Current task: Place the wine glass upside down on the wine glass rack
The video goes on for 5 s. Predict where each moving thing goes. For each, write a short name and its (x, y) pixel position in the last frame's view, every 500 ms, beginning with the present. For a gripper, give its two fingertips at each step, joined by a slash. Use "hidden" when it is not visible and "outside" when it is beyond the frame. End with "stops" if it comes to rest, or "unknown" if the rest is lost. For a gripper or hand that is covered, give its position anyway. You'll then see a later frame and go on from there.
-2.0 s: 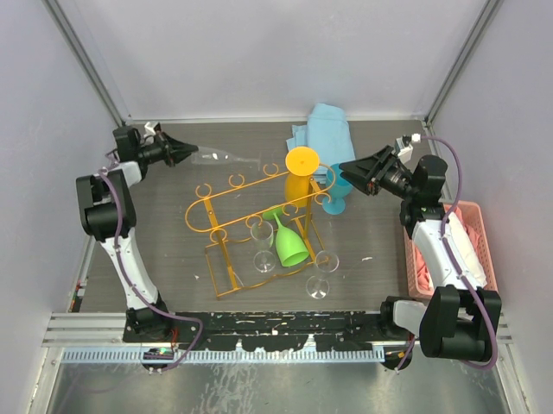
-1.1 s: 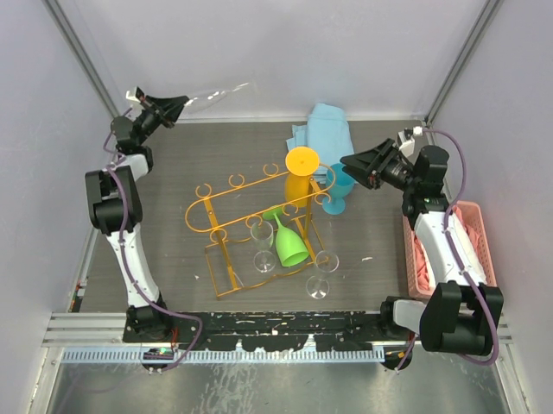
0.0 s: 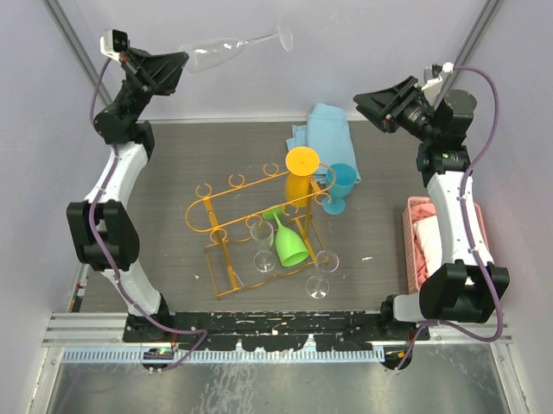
clear wine flute: (233, 48) (241, 59) (245, 61) (248, 64) (249, 65) (248, 64) (250, 65) (254, 60) (265, 51) (276, 69) (274, 103)
robot's left gripper: (185, 53)/(185, 53) (193, 62)/(192, 62) (196, 64)/(196, 64) (199, 67)/(198, 67) (201, 69)/(201, 69) (204, 70)/(198, 68) (211, 74)/(194, 69) (214, 80)/(195, 74) (206, 82)/(188, 75) (189, 89)/(173, 80) (193, 96)/(178, 87)
robot's right gripper: (356, 98)/(358, 107) (326, 67)/(322, 75) (327, 62)/(312, 65) (325, 58)/(308, 60) (307, 57)/(300, 59) (305, 56)/(304, 56) (304, 56)/(304, 56) (307, 54)/(307, 54) (318, 49)/(317, 49) (307, 60)/(307, 60) (292, 88)/(292, 88)

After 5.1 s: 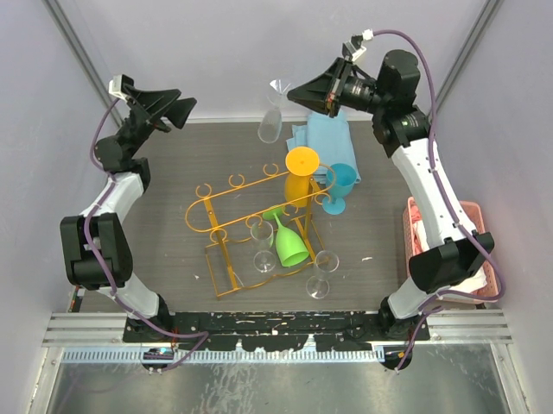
clear wine flute: (273, 113) (267, 140) (267, 161) (269, 170) (270, 179) (272, 182) (274, 186) (275, 188) (276, 191) (273, 191) (266, 189)
robot's right gripper: (287, 96)/(288, 96) (276, 120)/(276, 120) (273, 141)/(273, 141) (275, 149)/(275, 149) (274, 159)/(274, 160) (275, 168)/(275, 168) (276, 170)/(276, 170) (274, 169)/(275, 170) (271, 170)/(274, 172) (271, 174)/(274, 177) (275, 177)/(278, 180)

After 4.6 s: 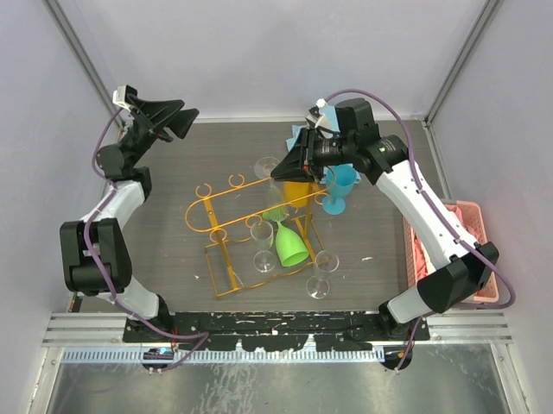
robot's left gripper: (196, 109)/(182, 100) (194, 109)/(180, 101) (193, 112)/(178, 105) (195, 113)/(181, 106) (203, 127)/(200, 115) (201, 152)/(210, 144) (218, 175)/(229, 170) (241, 193)/(252, 192) (247, 193)/(258, 193) (257, 204)/(268, 204) (260, 200)/(270, 201)
robot's right gripper: (272, 175)/(275, 178) (276, 180)/(279, 183) (279, 184)/(282, 186) (283, 156)/(287, 159) (340, 159)/(350, 161) (350, 182)/(362, 186) (351, 181)/(363, 185) (344, 180)/(356, 184) stops

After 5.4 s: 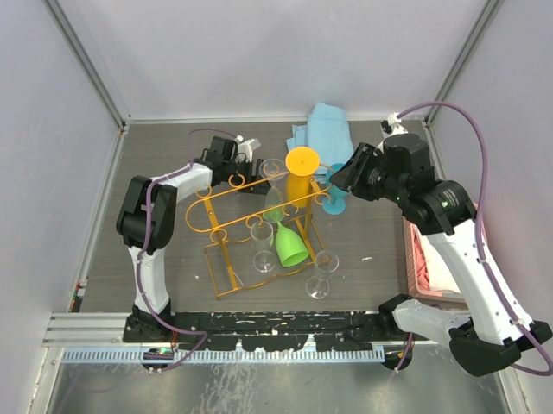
robot's left gripper: (264, 193)/(273, 193) (264, 191)/(273, 191) (265, 190)/(273, 190) (263, 196)/(271, 197) (265, 203)/(273, 204) (266, 205)/(275, 207) (268, 206)/(275, 207) (268, 206)/(275, 208) (268, 213)/(276, 214) (270, 211)/(274, 212) (269, 209)/(273, 210)
robot's right gripper: (332, 179)/(344, 183) (335, 175)/(347, 180) (351, 169)/(362, 175) (350, 165)/(359, 171) stops

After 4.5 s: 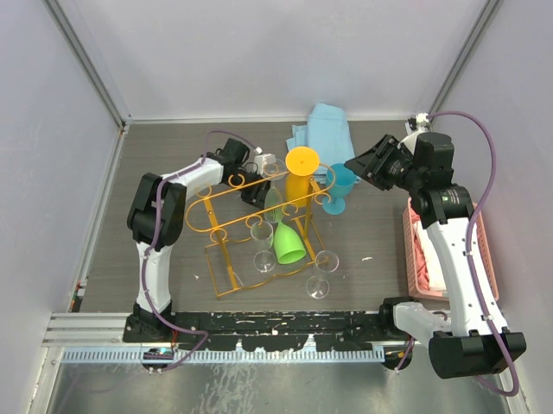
green plastic wine glass: (285, 236) (286, 232) (286, 229) (285, 225) (289, 220) (292, 216) (291, 216) (288, 215) (285, 213) (282, 211) (278, 207)
robot's left gripper: (270, 211)/(274, 212) (269, 209)/(273, 210) (269, 209)/(271, 209) (270, 206)/(271, 207) (267, 204)/(268, 204) (268, 204)/(269, 204) (267, 204)/(268, 205) (263, 202)/(265, 202) (258, 198)/(259, 199) (254, 196)/(255, 196) (251, 194)/(252, 195)

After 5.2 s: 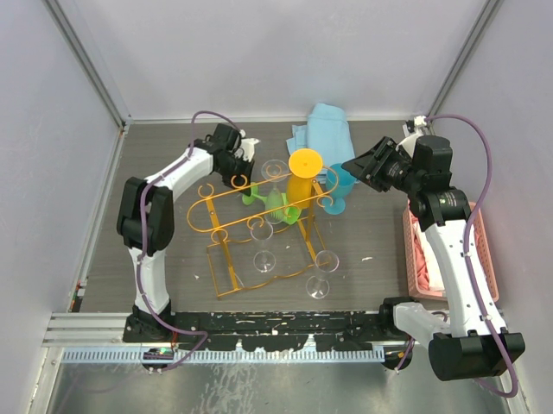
green plastic wine glass: (276, 204) (270, 197) (261, 170) (250, 139) (241, 108) (244, 77) (247, 62) (258, 73) (266, 86) (267, 89) (269, 92)
robot's left gripper: (248, 193)/(249, 193) (245, 187)/(245, 187) (234, 170)/(235, 171) (219, 138)/(220, 138) (209, 112)/(210, 112) (206, 88)/(207, 88) (211, 77)/(211, 77) (213, 74)/(214, 74) (228, 88)/(229, 88) (232, 80)/(233, 80) (226, 92)/(227, 92)
robot's right gripper: (345, 165)/(353, 171) (345, 165)/(353, 171) (345, 165)/(353, 171) (345, 159)/(353, 166) (343, 159)/(351, 166) (342, 158)/(350, 165) (349, 146)/(357, 153) (361, 136)/(371, 143) (360, 137)/(370, 144) (356, 130)/(366, 137) (341, 87)/(347, 93)

